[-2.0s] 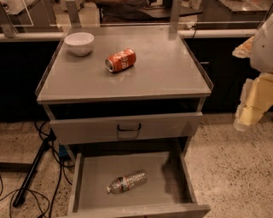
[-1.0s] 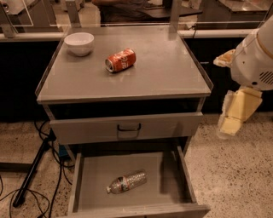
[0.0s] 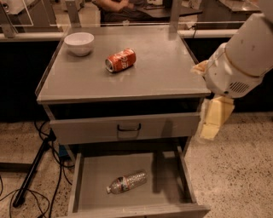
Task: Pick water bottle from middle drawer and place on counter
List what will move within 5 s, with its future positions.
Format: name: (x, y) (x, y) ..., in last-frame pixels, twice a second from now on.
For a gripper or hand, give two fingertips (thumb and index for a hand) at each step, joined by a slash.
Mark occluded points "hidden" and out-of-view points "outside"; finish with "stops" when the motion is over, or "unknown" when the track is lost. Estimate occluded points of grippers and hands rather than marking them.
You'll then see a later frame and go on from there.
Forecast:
robot gripper with yellow fingers: (203, 141)/(192, 70) (190, 149)/(177, 80) (180, 156)/(167, 90) (171, 164)/(159, 101) (162, 172)/(151, 111) (157, 177)/(146, 116) (145, 184)/(135, 126) (142, 187)/(132, 130) (133, 188)/(125, 136) (132, 193)/(124, 141) (131, 197)/(123, 145)
human hand: (132, 4)/(133, 7) outside outside outside (126, 5)/(124, 13) (131, 6)/(132, 11) outside outside outside outside outside

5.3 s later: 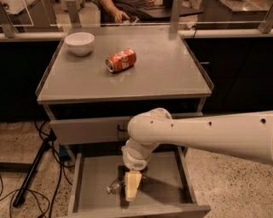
robot gripper with yellow fingers: (130, 200)/(122, 149) (128, 204)/(123, 155) (127, 202)/(124, 156) (126, 200)/(125, 155) (126, 203)/(124, 157) (124, 204)/(121, 159) (125, 204)/(122, 160) (127, 204)/(125, 161) (127, 201)/(125, 159) stops

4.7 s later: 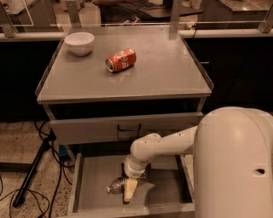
clear plastic water bottle: (128, 182) (128, 182) (128, 182) (127, 183) (127, 184) (127, 185) (127, 184) (130, 183) (134, 179) (137, 174) (141, 169)
robot gripper with yellow fingers: (127, 201)/(125, 159) (127, 201)/(124, 160) (127, 203)/(124, 162) (126, 199)/(124, 169) (125, 196)/(124, 175) (125, 193)/(124, 178) (125, 192)/(124, 178) (128, 191)/(127, 176) (131, 187)/(130, 172) (135, 182)/(134, 167) (138, 177)/(138, 163)

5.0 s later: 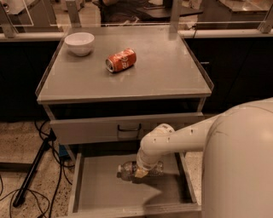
clear plastic water bottle: (141, 169) (152, 162) (158, 160) (159, 158) (161, 156) (163, 154) (165, 146) (167, 137) (170, 132) (172, 127) (179, 110)
robot gripper with yellow fingers: (138, 177)/(138, 163) (149, 171)/(148, 156) (154, 169)/(153, 154) (155, 167)/(155, 152) (156, 165)/(157, 149) (157, 162)/(159, 146) (158, 154)/(161, 137) (160, 146)/(163, 128) (163, 141)/(166, 122) (166, 135)/(169, 116) (170, 119)/(174, 100)

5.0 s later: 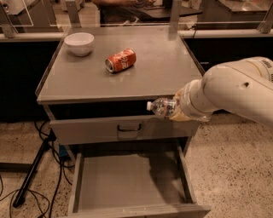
clear plastic water bottle: (179, 110) (181, 100) (183, 96) (184, 81) (184, 72) (182, 70) (176, 72) (171, 73) (166, 75) (165, 74) (165, 73)
robot gripper with yellow fingers: (170, 119)/(174, 100) (171, 109)/(176, 90) (173, 105)/(177, 86) (175, 89)/(179, 70) (175, 81)/(179, 62) (174, 78)/(178, 60) (169, 80)/(173, 62) (165, 81)/(170, 63) (161, 83)/(165, 64) (160, 83)/(164, 63) (160, 81)/(165, 62)

